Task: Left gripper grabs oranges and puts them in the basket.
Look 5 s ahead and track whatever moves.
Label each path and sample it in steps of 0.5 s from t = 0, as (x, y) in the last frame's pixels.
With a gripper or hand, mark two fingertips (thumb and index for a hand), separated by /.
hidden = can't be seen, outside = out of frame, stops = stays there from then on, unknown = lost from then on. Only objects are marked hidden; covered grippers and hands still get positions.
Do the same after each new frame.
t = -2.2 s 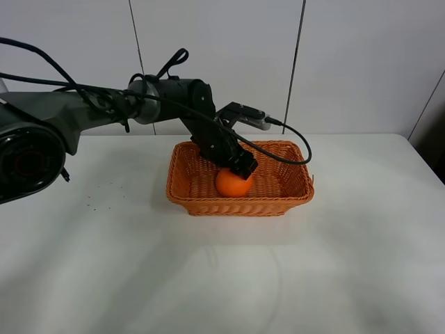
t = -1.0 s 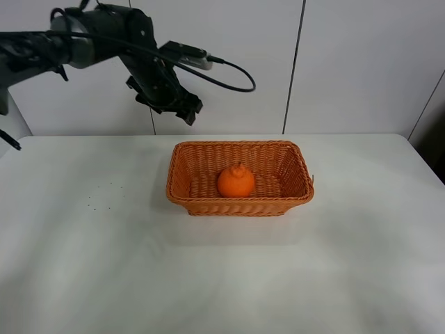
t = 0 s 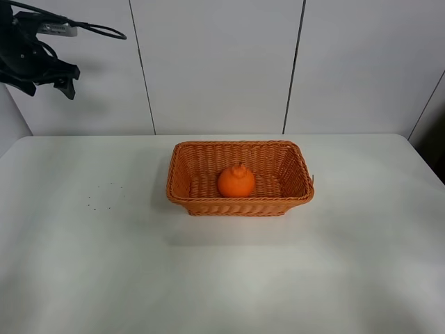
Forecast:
black robot gripper: (33, 96)/(72, 99) (28, 95)/(67, 98) (4, 87)/(43, 87) outside outside outside outside outside outside outside outside

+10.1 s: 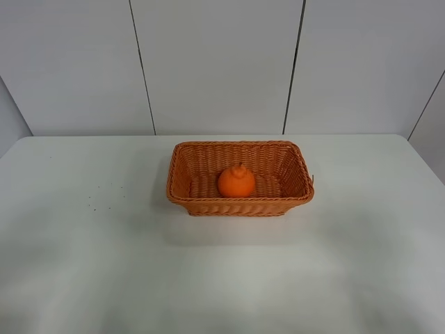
orange: (236, 182) (236, 182) (236, 180) (202, 180) (109, 180) (99, 184) (101, 186) (102, 187) stops
human hand on the left: outside outside outside (209, 176)/(193, 164) (111, 175)/(101, 164) (100, 178)/(91, 166) (207, 168)/(199, 168) (318, 158)/(311, 171) outside outside outside

